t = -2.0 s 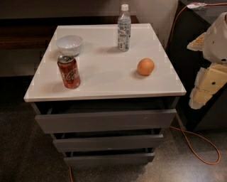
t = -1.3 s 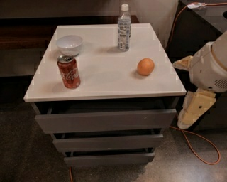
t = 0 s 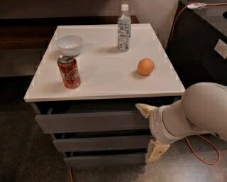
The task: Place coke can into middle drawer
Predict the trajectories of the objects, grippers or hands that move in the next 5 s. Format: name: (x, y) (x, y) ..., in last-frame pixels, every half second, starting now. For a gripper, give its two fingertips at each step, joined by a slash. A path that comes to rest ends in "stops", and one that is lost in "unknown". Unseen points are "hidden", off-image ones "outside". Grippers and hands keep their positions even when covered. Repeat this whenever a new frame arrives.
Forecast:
robot gripper: (137, 105)/(148, 162) (135, 108)/(146, 164) (132, 118)/(141, 171) (129, 124)/(138, 173) (129, 129)/(138, 176) (129, 134)/(139, 178) (128, 136)/(139, 178) (130, 136)/(139, 176) (132, 136)/(138, 169) (133, 135)/(137, 159) (135, 134)/(135, 150)

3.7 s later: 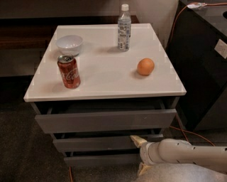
gray drawer: (108, 141) (108, 141) (108, 141) (108, 141) (108, 143) (108, 144) (108, 145) (108, 146) (108, 148) stops
robot gripper: (131, 136)/(139, 175) (132, 135)/(138, 166) (134, 135)/(136, 156) (135, 135)/(135, 148) (134, 137)/(135, 144) (134, 139)/(135, 146) (134, 141)/(135, 148) (134, 143)/(134, 150) (133, 146)/(134, 152) (131, 157)/(131, 159) (130, 165)/(130, 167)

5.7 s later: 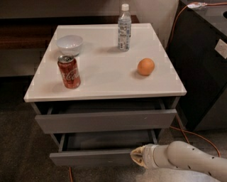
gray drawer: (108, 148) (108, 148) (108, 148) (108, 148) (108, 148) (108, 149) (108, 149) (108, 151) (108, 154) (109, 156) (109, 158)
robot gripper: (131, 153)/(131, 155) (132, 146)/(133, 148) (133, 143)/(133, 145) (132, 140)/(132, 142) (131, 140)/(131, 142) (130, 141)/(131, 143) (130, 143)/(131, 144) (130, 146)/(130, 148) (127, 151)/(127, 153) (123, 157)/(124, 159) (119, 164)/(120, 166)

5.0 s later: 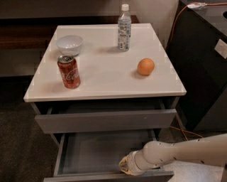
robot gripper: (119, 164)/(120, 166) (118, 166)/(118, 169) (119, 162)/(120, 164) (120, 155)/(121, 157) (120, 148)/(121, 151) (119, 138)/(122, 151) (118, 120)/(124, 163) (117, 106)/(125, 161) (116, 98)/(124, 159) (115, 97)/(122, 156) (108, 85)/(109, 141)

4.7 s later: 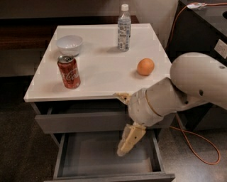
red coke can: (69, 71) (69, 71) (69, 71) (69, 71) (69, 71) (69, 71) (69, 71) (69, 71) (66, 73) (65, 75) (62, 82)
robot gripper: (114, 95)/(120, 154) (105, 81)/(104, 135) (101, 71)/(93, 118) (98, 64)/(86, 104) (95, 58)/(81, 93) (89, 56)/(74, 89) (80, 55)/(66, 87) (71, 55)/(57, 84) (61, 62)/(52, 78) (59, 64)/(51, 79) (55, 70)/(47, 88)

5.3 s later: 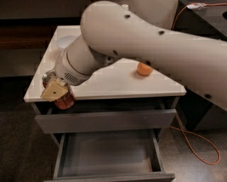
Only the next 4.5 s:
red coke can: (59, 89) (70, 105) (86, 120) (96, 127) (106, 132) (113, 135) (120, 139) (121, 144) (119, 148) (117, 150)
robot gripper: (52, 75)/(43, 97) (64, 88)/(53, 115) (79, 103)/(71, 129) (90, 112)/(83, 136) (98, 118)/(95, 141) (107, 123)/(104, 144) (114, 129)/(111, 148) (116, 136)/(113, 153) (114, 140)/(112, 157) (112, 143)/(109, 160)

